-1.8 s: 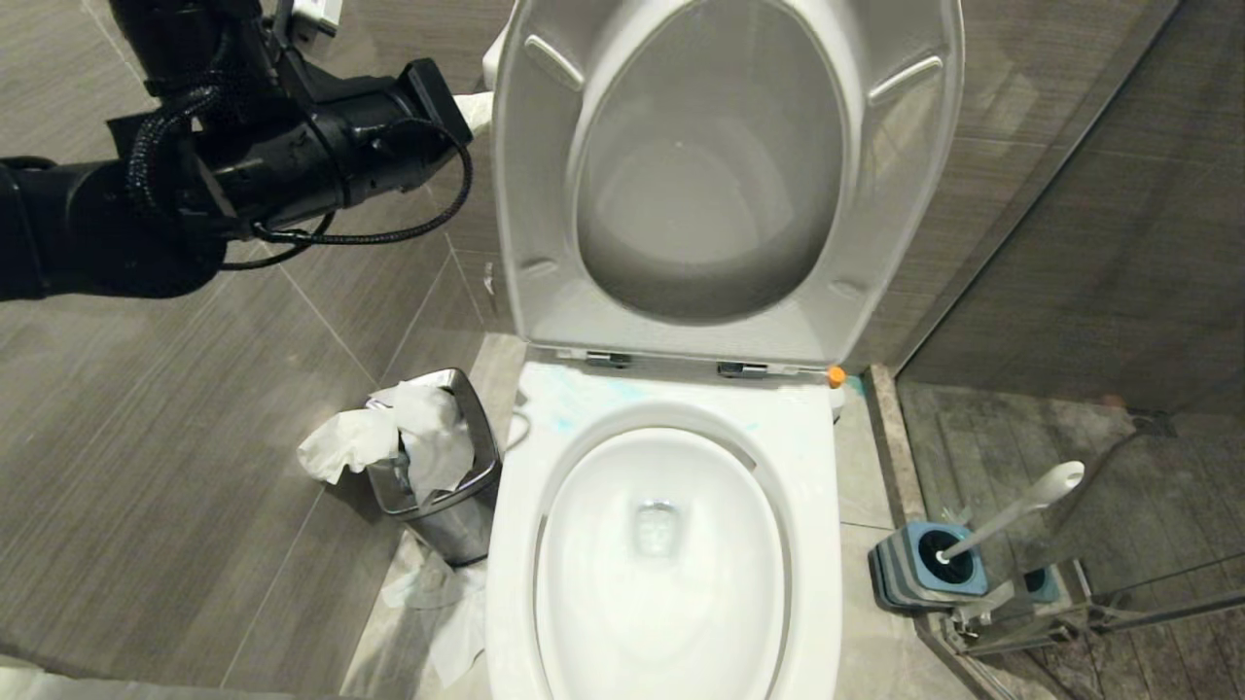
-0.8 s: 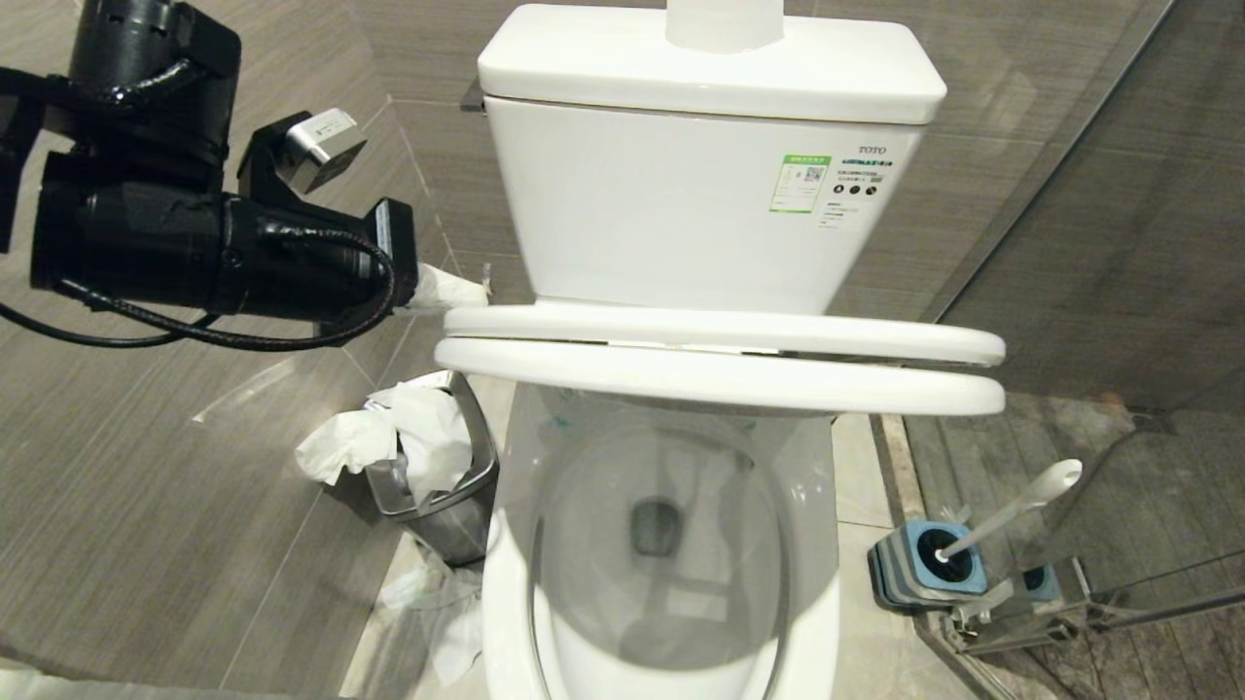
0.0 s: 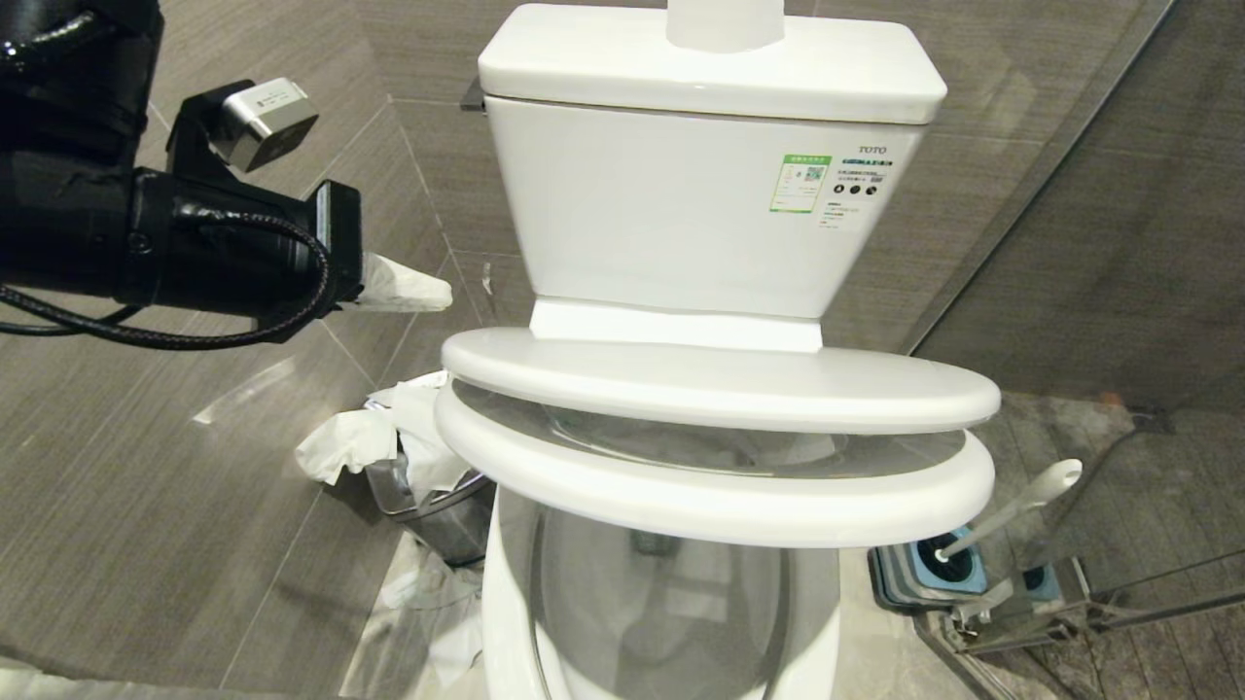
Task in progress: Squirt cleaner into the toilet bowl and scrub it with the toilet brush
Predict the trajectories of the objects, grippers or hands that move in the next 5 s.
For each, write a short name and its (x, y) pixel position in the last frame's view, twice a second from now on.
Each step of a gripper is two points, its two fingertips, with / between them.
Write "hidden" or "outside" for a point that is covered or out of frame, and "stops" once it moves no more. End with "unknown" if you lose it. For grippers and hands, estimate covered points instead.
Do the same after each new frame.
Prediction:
white toilet lid: (720, 379) (708, 391) (696, 403) (687, 416) (690, 432) (684, 489) (677, 535) (673, 551) (669, 558) stops
white toilet seat ring: (714, 459) (703, 466) (692, 473) (683, 484) (688, 505) (683, 530) (677, 554) (675, 564) hidden hidden hidden
robot's left gripper: (443, 296)/(445, 295) (430, 284)/(432, 283) (427, 302)/(429, 301) (458, 306)/(460, 305) (530, 382)/(532, 382) (545, 461)/(547, 461) (551, 519)/(554, 518) (531, 542)/(534, 542) (514, 580)/(517, 580) (513, 587)/(515, 588) (517, 595)/(520, 595)

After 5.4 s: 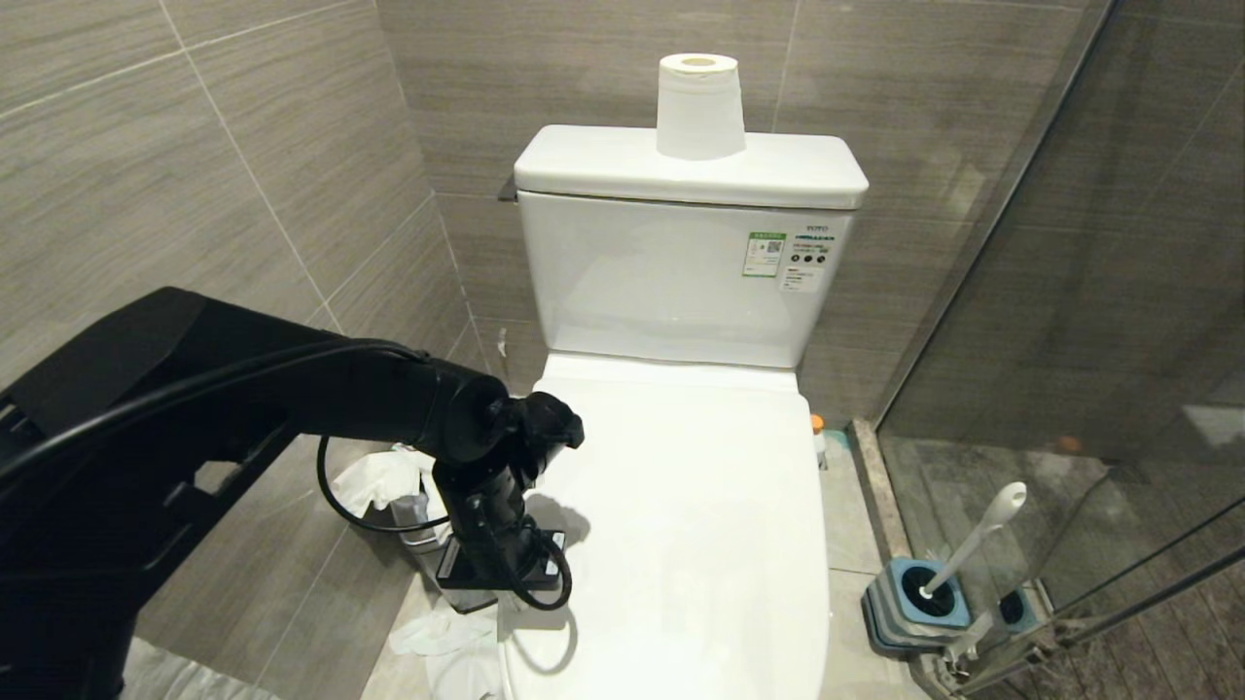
robot's left gripper: (519, 597)/(521, 597) (518, 533)/(520, 533) (481, 452)/(483, 452) (395, 417)/(398, 417) (328, 361)/(332, 362) (152, 276)/(156, 276) outside outside stops

